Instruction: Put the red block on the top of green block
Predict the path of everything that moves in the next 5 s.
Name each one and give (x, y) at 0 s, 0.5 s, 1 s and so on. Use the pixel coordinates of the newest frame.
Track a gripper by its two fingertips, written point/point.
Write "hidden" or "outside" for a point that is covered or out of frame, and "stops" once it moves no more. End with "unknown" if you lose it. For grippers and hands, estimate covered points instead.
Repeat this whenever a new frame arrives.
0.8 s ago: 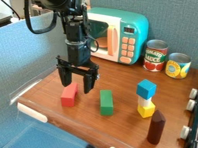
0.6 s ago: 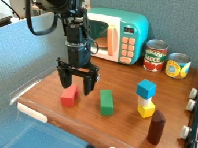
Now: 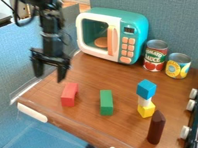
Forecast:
red arch block: (69, 95) (69, 95) (70, 95) (71, 95) (71, 91) (77, 87) (88, 89) (98, 90) (105, 92) (106, 94) (109, 92)
black robot gripper: (39, 77)/(59, 82) (46, 85)/(67, 88) (56, 93)/(76, 96) (62, 98)/(80, 101) (64, 95)/(79, 98) (69, 92)/(85, 94) (79, 94)/(96, 95) (89, 97)/(106, 97) (96, 99)/(113, 99) (97, 100)/(114, 100) (100, 99)/(117, 99)

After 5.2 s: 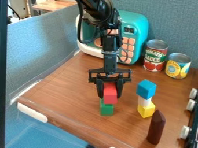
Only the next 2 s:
red arch block: (110, 91) (106, 93) stops
black robot gripper: (101, 98)/(118, 98) (98, 100)/(115, 100) (97, 101)/(114, 100) (93, 91)/(114, 92) (89, 82)/(114, 84)

